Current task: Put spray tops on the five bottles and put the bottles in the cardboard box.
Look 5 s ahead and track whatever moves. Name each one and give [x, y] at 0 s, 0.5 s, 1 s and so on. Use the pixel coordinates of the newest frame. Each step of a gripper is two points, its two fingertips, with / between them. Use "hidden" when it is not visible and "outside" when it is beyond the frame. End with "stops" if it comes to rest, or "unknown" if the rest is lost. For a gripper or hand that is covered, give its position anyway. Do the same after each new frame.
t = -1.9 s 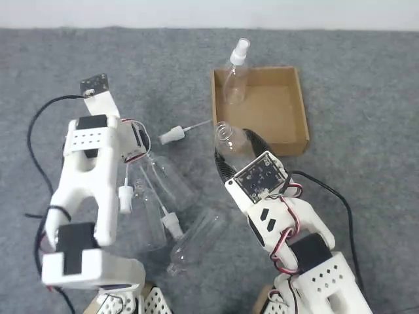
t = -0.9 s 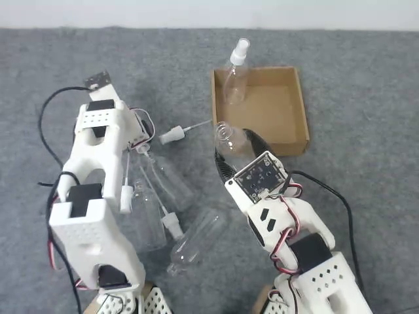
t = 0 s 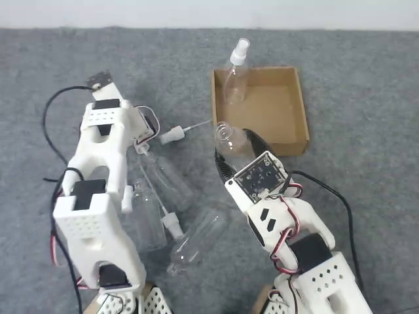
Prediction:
white spray top with tube: [149, 161] [147, 164] [146, 164] [142, 162] [141, 161] [143, 161] [145, 161] [145, 162] [144, 163] [141, 164] [138, 160]
left gripper: [131, 147]/[145, 139] [132, 145]/[142, 139] [131, 145]/[141, 139] [120, 145]/[130, 139] [113, 147]/[124, 139] [113, 150]/[126, 140] [113, 153]/[129, 141] [116, 153]/[132, 140] [118, 153]/[133, 142] [121, 151]/[130, 143] [117, 145]/[127, 138]

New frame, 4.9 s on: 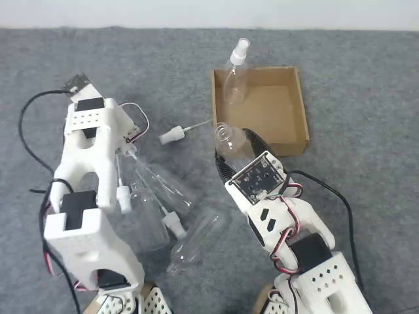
clear plastic bottle: [236, 148] [236, 148] [236, 148] [236, 148] [236, 148] [236, 148] [235, 147] [232, 149] [225, 154] [216, 160] [211, 166]
white spray top with tube: [139, 162] [134, 156] [131, 156] [118, 152] [107, 148] [96, 148] [82, 150] [78, 143] [96, 141] [125, 166] [169, 227]
clear plastic bottle: [169, 188] [170, 189] [174, 192] [175, 194] [175, 192] [175, 190] [173, 187] [171, 183] stops
left gripper: [118, 147]/[128, 139] [113, 141]/[123, 133] [110, 142]/[120, 134] [97, 139]/[107, 131] [83, 132]/[91, 123] [69, 131]/[75, 120] [54, 137]/[58, 126] [48, 133]/[51, 122] [58, 119]/[62, 108] [71, 112]/[74, 102] [74, 113]/[78, 106]
right gripper: [215, 151]/[244, 129] [215, 151]/[244, 129] [215, 151]/[244, 129] [215, 151]/[244, 129] [215, 151]/[244, 129] [215, 151]/[243, 128] [214, 149]/[242, 127] [211, 149]/[239, 128] [204, 156]/[231, 132] [197, 166]/[222, 138] [194, 174]/[215, 143]

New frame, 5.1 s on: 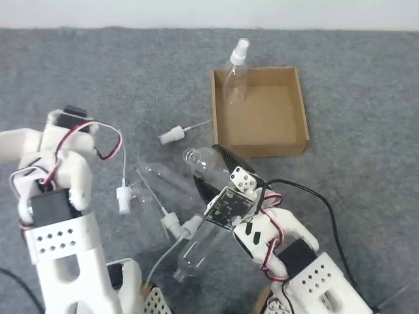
clear plastic bottle: [211, 167] [229, 156] [229, 156] [229, 156] [229, 156] [229, 156] [229, 156] [229, 156] [231, 154] [237, 150] [242, 146]
white spray top with tube: [124, 184] [124, 184] [124, 184] [124, 184] [124, 184] [124, 184] [124, 184] [117, 188] [109, 194] [112, 195] [115, 196]
clear plastic bottle: [149, 218] [149, 218] [149, 218] [149, 218] [149, 218] [149, 218] [149, 218] [146, 218] [144, 220] [147, 224] [150, 228]
left gripper: [75, 114]/[78, 107] [107, 127]/[114, 120] [114, 135]/[125, 129] [122, 144]/[137, 137] [82, 147]/[112, 137] [70, 168]/[108, 159] [87, 180]/[124, 173] [102, 190]/[133, 184] [99, 193]/[129, 189] [102, 186]/[133, 182] [105, 178]/[137, 175]
right gripper: [193, 175]/[214, 145] [211, 160]/[236, 135] [211, 160]/[236, 135] [211, 160]/[236, 135] [211, 160]/[236, 135] [211, 160]/[236, 135] [211, 160]/[236, 135] [211, 160]/[236, 135] [213, 158]/[238, 134] [218, 154]/[244, 131] [223, 150]/[251, 128]

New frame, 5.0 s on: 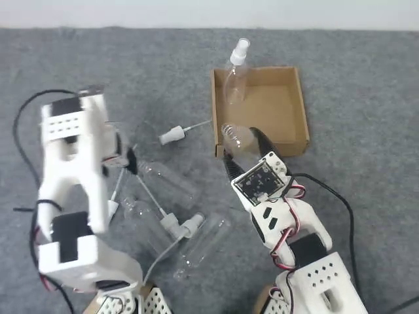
white spray top with tube: [181, 131] [181, 131] [181, 131] [181, 131] [179, 130] [175, 128] [173, 127] [171, 131] [156, 132] [135, 123] [131, 121]
left gripper: [105, 178]/[137, 175] [134, 148]/[163, 135] [151, 144]/[168, 124] [160, 144]/[171, 126] [160, 142]/[166, 125] [155, 139]/[159, 123] [151, 136]/[154, 122] [151, 137]/[153, 124] [133, 134]/[136, 122] [109, 125]/[111, 113] [104, 120]/[109, 108]

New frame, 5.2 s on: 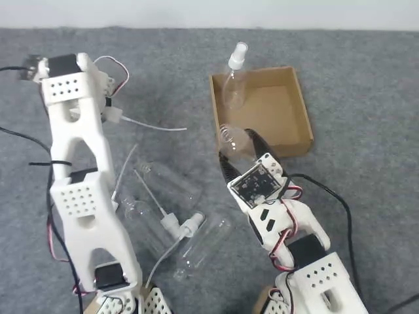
clear plastic bottle: [239, 147] [239, 147] [239, 147] [243, 147] [246, 148] [247, 148] [247, 148] [247, 148] [247, 148] [244, 148] [243, 148]
white spray top with tube: [130, 120] [132, 120] [135, 121] [136, 122] [137, 123] [133, 123] [134, 125] [139, 131] [139, 131] [130, 126] [137, 128]
left gripper: [103, 118]/[107, 105] [104, 116]/[109, 104] [105, 116]/[110, 104] [106, 116]/[111, 104] [105, 115]/[111, 103] [100, 113]/[105, 101] [100, 115]/[106, 102] [105, 117]/[110, 105] [105, 115]/[110, 102] [93, 111]/[99, 99] [102, 114]/[108, 101]
right gripper: [219, 151]/[246, 129] [219, 151]/[246, 129] [219, 151]/[246, 129] [220, 154]/[244, 129] [220, 157]/[242, 128] [223, 160]/[240, 128] [223, 160]/[240, 127] [223, 160]/[240, 127] [223, 160]/[240, 127] [220, 162]/[236, 128] [219, 162]/[235, 129]

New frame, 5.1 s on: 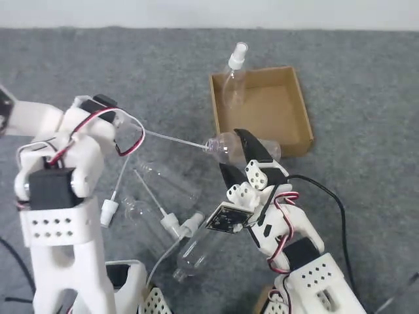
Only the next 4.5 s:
clear plastic bottle: [243, 148] [241, 150] [240, 150] [239, 151] [235, 153] [231, 155] [226, 158] [226, 158] [226, 159] [224, 162]
white spray top with tube: [139, 129] [150, 137] [160, 143] [159, 146] [158, 149] [159, 153] [168, 156] [175, 155] [190, 157] [202, 162]
left gripper: [105, 114]/[111, 101] [116, 120]/[122, 107] [125, 125]/[131, 112] [124, 130]/[129, 118] [120, 133]/[125, 122] [118, 137]/[124, 126] [129, 137]/[135, 127] [137, 135]/[144, 125] [153, 136]/[160, 128] [169, 139]/[176, 131]
right gripper: [219, 162]/[235, 129] [218, 163]/[233, 130] [217, 164]/[232, 130] [216, 165]/[231, 131] [210, 166]/[228, 134] [206, 167]/[225, 135] [201, 171]/[219, 138] [201, 172]/[218, 138] [201, 172]/[218, 138] [199, 175]/[216, 142]

